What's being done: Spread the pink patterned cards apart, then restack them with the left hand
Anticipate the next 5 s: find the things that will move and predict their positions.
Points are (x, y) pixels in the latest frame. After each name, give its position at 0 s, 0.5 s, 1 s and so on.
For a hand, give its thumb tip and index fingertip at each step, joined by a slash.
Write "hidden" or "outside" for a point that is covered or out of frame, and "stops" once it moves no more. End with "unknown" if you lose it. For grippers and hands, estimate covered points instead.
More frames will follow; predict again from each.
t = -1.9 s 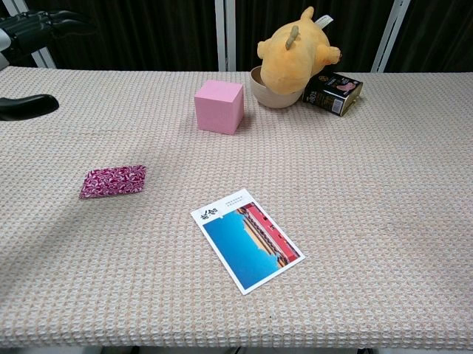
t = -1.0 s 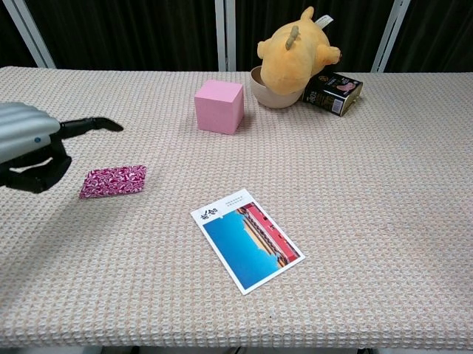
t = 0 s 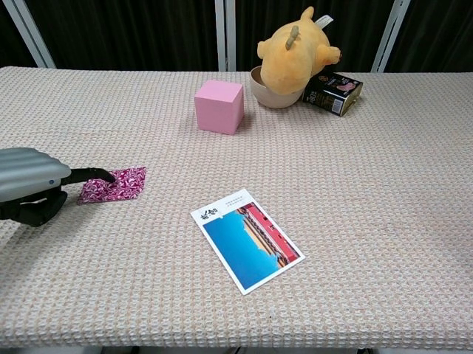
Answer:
pink patterned card: (110, 187) (105, 205) (105, 220) stops
pink patterned card: (115, 181) (115, 181) (115, 181) (115, 181) (110, 181) (89, 181) (49, 181) (38, 179) stops
left robot hand: (65, 194)/(114, 181) (58, 207)/(110, 197) (57, 216)/(112, 206) (66, 199)/(117, 187) (69, 190)/(116, 178) (50, 192)/(98, 180) (10, 193)/(60, 181) (0, 181)/(37, 164) (43, 151)/(62, 85) (95, 167)/(106, 116) (123, 181)/(129, 142)

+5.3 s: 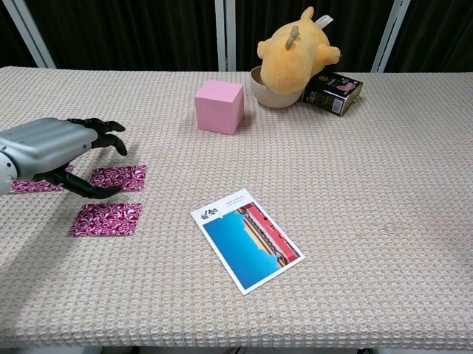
pink patterned card: (116, 179) (116, 179) (116, 180) (115, 179) (107, 177) (94, 185) (84, 206) (106, 214) stops
left robot hand: (120, 188)/(126, 154) (115, 195)/(127, 159) (113, 195)/(122, 164) (108, 193)/(121, 164) (98, 192)/(113, 162) (85, 200)/(97, 169) (78, 223)/(84, 191) (101, 232)/(106, 199) (99, 233)/(111, 196) (95, 229)/(114, 183) (70, 202)/(91, 154)

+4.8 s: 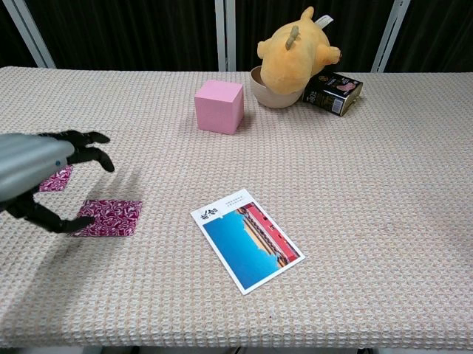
pink patterned card: (38, 179) (38, 179) (38, 179) (38, 179) (39, 179) (38, 180) (47, 170) (67, 175) (94, 206) (106, 212) (104, 209)
left robot hand: (94, 219)/(112, 171) (35, 176)/(58, 128) (26, 189)/(45, 145) (32, 194)/(49, 158) (30, 193)/(43, 163) (24, 193)/(38, 165) (31, 184)/(46, 156) (54, 193)/(55, 170) (79, 223)/(84, 194) (88, 226)/(97, 196) (88, 224)/(98, 194)

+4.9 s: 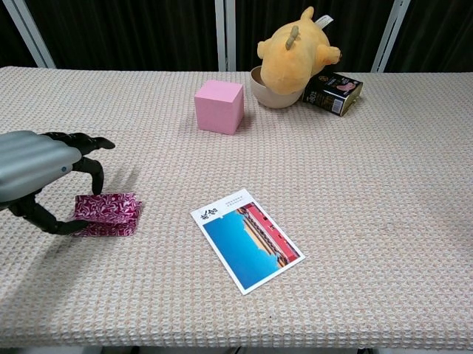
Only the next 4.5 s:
pink patterned card: (105, 209) (102, 212) (104, 218) stops
left robot hand: (87, 223)/(97, 194) (89, 228)/(102, 195) (84, 235)/(105, 195) (84, 239)/(114, 187) (92, 240)/(118, 194) (92, 241)/(115, 198) (89, 241)/(115, 196) (87, 241)/(117, 192) outside outside

